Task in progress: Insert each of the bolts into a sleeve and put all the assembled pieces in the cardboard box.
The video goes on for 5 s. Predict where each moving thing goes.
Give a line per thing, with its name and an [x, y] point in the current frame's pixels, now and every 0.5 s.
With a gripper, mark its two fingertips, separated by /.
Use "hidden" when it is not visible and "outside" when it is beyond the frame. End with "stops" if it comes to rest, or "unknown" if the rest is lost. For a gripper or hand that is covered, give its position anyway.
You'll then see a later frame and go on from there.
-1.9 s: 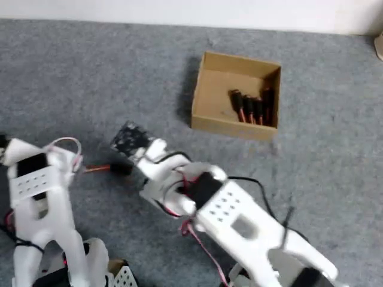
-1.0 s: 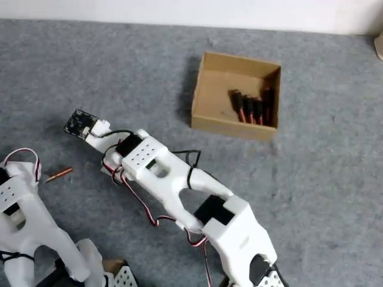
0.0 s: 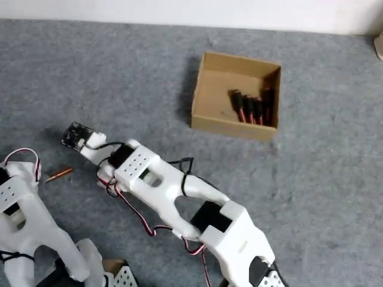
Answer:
copper bolt: [59, 175] [59, 175] [54, 157] [100, 106] [139, 114] [174, 138] [183, 151] [186, 156] [188, 155] [194, 162] [201, 173]
black sleeve: hidden hidden hidden [162, 142] [182, 158] [208, 178] [208, 178] [208, 178] [207, 177] [203, 174] [199, 172]
left gripper: [36, 176]/[34, 184] [36, 176]/[34, 184] [35, 158]/[33, 165] [81, 99]/[77, 103] [126, 95]/[119, 98] [167, 107]/[157, 111] [177, 116]/[167, 120] [180, 119]/[170, 123] [181, 118]/[171, 122] [189, 131]/[179, 136] [200, 147]/[186, 152]
right gripper: [117, 175]/[126, 164] [118, 173]/[127, 163] [117, 151]/[127, 141] [149, 144]/[161, 134] [176, 160]/[189, 149] [199, 180]/[212, 167] [198, 180]/[212, 168] [197, 180]/[211, 168] [197, 179]/[211, 166] [193, 176]/[207, 163] [189, 173]/[203, 159]

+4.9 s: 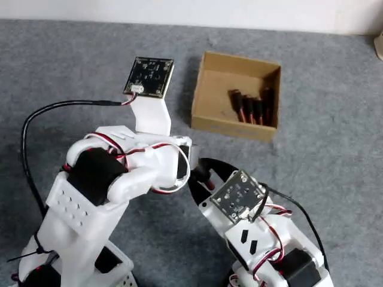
copper bolt: [200, 173] [201, 173] [202, 173] [217, 140] [236, 93] hidden hidden hidden hidden [251, 93] [252, 93]
black sleeve: [199, 172] [200, 171] [200, 171] [216, 139] [235, 91] hidden hidden hidden hidden [253, 87] [253, 87]
assembled bolt and sleeve: [239, 105] [239, 105] [239, 105] [239, 105] [239, 105] [239, 105] [237, 105] [234, 106] [230, 106] stops
left gripper: [198, 149]/[188, 154] [208, 140]/[179, 143] [218, 130]/[169, 132] [173, 142]/[131, 141] [155, 161]/[116, 166] [145, 171]/[109, 181] [144, 174]/[110, 184] [144, 173]/[109, 183] stops
right gripper: [189, 173]/[203, 159] [189, 172]/[203, 159] [189, 171]/[204, 160] [208, 142]/[223, 133] [229, 96]/[243, 89] [241, 83]/[255, 79] [243, 85]/[259, 82] [242, 80]/[262, 77] [241, 75]/[265, 73] [248, 48]/[277, 47] [266, 72]/[306, 67]

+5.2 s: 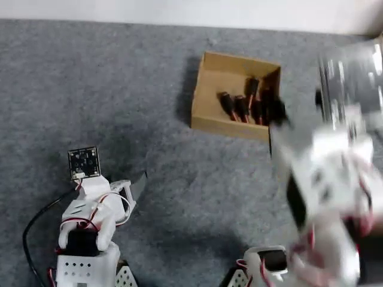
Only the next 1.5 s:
left gripper: [145, 172]/[110, 181] [149, 190]/[118, 194] [150, 197]/[121, 199] [150, 197]/[121, 199]
right gripper: [275, 100]/[320, 91] [265, 159]/[300, 151] [256, 178]/[286, 171] [248, 176]/[276, 170]

